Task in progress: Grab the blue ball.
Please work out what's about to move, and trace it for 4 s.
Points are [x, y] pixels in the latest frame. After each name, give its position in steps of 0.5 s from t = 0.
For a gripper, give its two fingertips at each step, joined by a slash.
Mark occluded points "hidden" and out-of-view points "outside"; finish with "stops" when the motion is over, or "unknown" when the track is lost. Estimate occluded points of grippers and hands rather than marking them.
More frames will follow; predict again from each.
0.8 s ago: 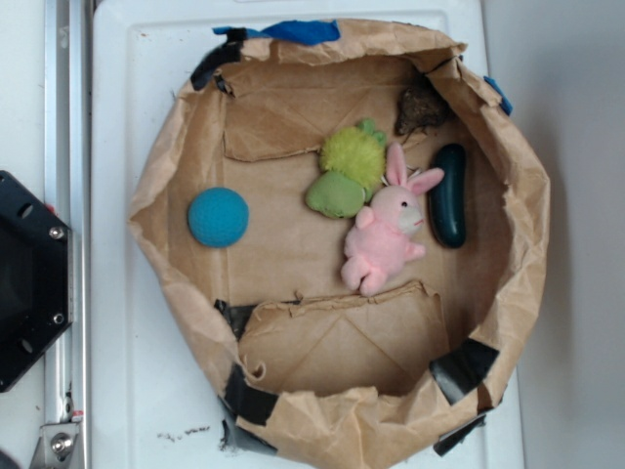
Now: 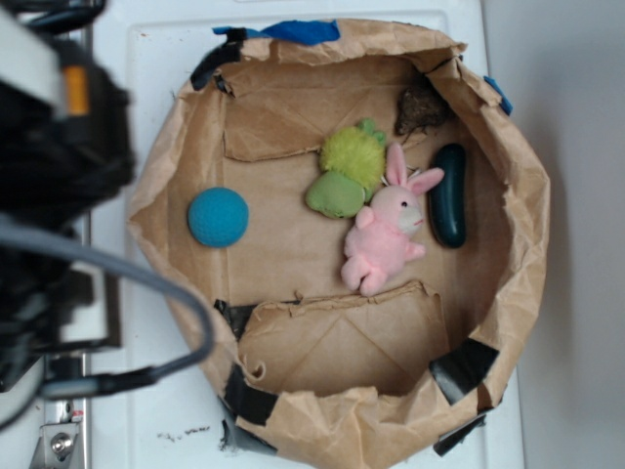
blue ball: [218, 217] hidden [218, 217] [218, 217] [219, 218] [220, 219] [220, 218] [223, 220] [263, 214]
robot's right gripper: [106, 146]/[113, 295] [274, 152]/[262, 271] [258, 185]/[252, 279] [238, 180]/[232, 267] [238, 180]/[232, 266] [243, 191]/[241, 269] [239, 203]/[238, 251] [235, 208]/[234, 247] [294, 196]/[295, 244]

